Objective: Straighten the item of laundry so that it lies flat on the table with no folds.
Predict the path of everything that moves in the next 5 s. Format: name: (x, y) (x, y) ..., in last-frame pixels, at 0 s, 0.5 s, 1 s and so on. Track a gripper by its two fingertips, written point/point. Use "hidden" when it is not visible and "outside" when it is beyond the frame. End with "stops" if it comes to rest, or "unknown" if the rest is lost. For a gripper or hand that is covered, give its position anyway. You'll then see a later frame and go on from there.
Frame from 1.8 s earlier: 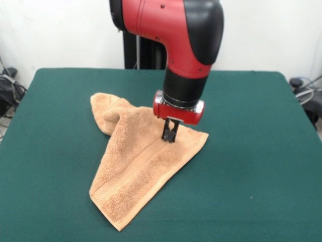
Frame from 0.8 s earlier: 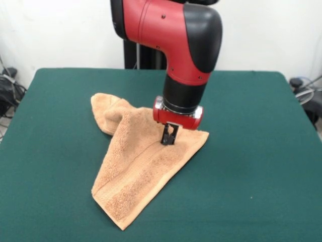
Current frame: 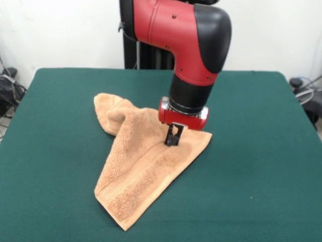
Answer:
peach towel: (146, 157) (148, 157) (154, 157) (158, 158) (166, 160) (177, 161) (186, 161) (186, 161) (191, 161) (204, 163) (215, 163)
gripper: (172, 146)/(172, 146) (176, 146)/(176, 146) (184, 147)/(184, 147) (190, 149)/(190, 149) (199, 150)/(199, 150) (217, 151)/(217, 151) (225, 153)/(225, 153) (226, 153)/(226, 153) (229, 154)/(229, 154) (244, 158)/(244, 158) (261, 162)/(261, 162)

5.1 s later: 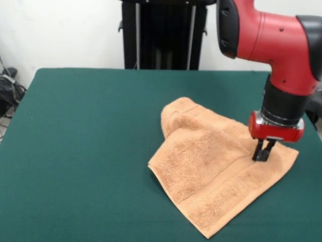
peach towel: (217, 163) (217, 164) (215, 164) (218, 164) (224, 163) (227, 163) (227, 163) (228, 163) (233, 164) (237, 165) (238, 165)
gripper: (262, 162)/(262, 162) (260, 162)/(260, 162) (258, 162)/(258, 162) (260, 162)/(260, 162) (268, 162)/(268, 162) (273, 163)/(273, 163) (273, 163)/(273, 163) (274, 163)/(274, 163) (278, 164)/(278, 164) (287, 166)/(287, 166) (286, 166)/(286, 166)

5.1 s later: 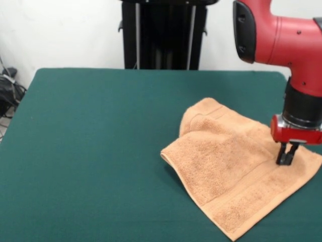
gripper: (286, 166)/(286, 166) (286, 166)/(286, 166) (285, 166)/(285, 166) (287, 166)/(283, 165) (286, 166)/(280, 165) (286, 165)/(277, 164) (286, 162)/(275, 161) (283, 160)/(268, 158) (282, 160)/(267, 159) (274, 159)/(274, 159) (274, 160)/(274, 160)

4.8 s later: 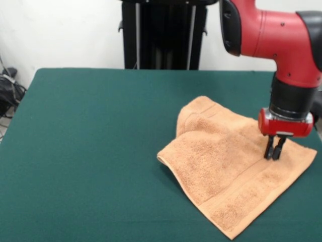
gripper: (274, 160)/(274, 160) (274, 160)/(274, 160) (277, 161)/(277, 161) (277, 162)/(277, 162) (277, 162)/(277, 162) (278, 162)/(278, 162) stops

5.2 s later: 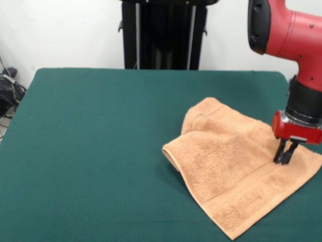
peach towel: (237, 164) (241, 165) (245, 165) (244, 165) (242, 165) stops
gripper: (282, 164)/(282, 164) (289, 167)/(289, 167) (292, 167)/(292, 167) (291, 168)/(291, 168) (289, 167)/(288, 167) (300, 168)/(280, 166) (300, 168)/(281, 165) (295, 153)/(276, 151) (292, 117)/(272, 115) (273, 110)/(252, 107) (240, 113)/(223, 110)

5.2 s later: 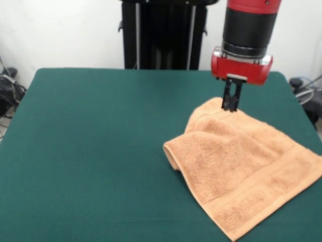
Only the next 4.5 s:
gripper: (232, 112)/(230, 111) (226, 112)/(226, 112) (201, 125)/(201, 125) (192, 134)/(192, 134) (190, 144)/(190, 144) (196, 137)/(196, 137) (199, 133)/(199, 133) (189, 136)/(189, 136) (185, 140)/(185, 140) (183, 142)/(183, 142)

